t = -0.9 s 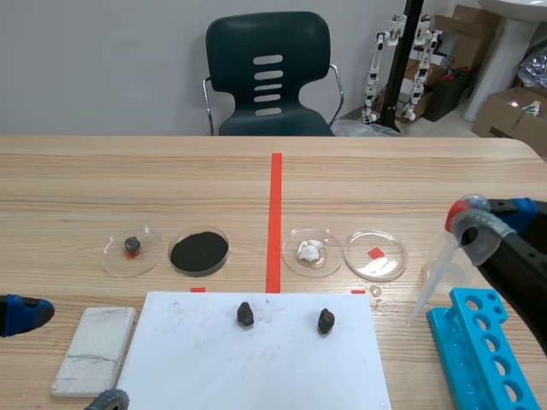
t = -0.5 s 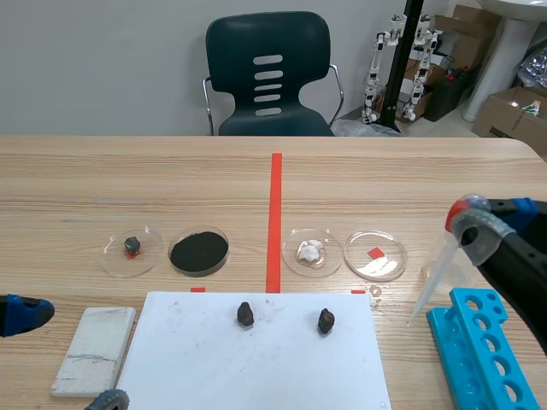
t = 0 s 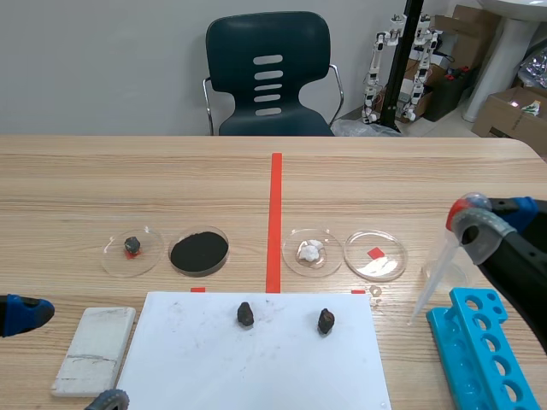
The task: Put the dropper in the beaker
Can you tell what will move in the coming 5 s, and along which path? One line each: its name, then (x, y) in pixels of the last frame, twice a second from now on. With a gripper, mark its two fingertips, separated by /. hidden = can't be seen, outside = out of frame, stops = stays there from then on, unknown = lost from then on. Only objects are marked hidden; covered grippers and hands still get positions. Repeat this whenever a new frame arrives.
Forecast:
clear plastic dropper with red band: (445, 255) (450, 248) (495, 186) (534, 139) (518, 180) (476, 209) (469, 216) (462, 224) (455, 228) stops
right gripper: (457, 217)/(470, 202) (462, 210)/(474, 195) outside outside (533, 149)/(537, 143) (483, 177)/(497, 172) (469, 189)/(505, 175) (455, 201)/(513, 178) (445, 209)/(518, 181) (443, 212)/(517, 180) (443, 213)/(517, 179)

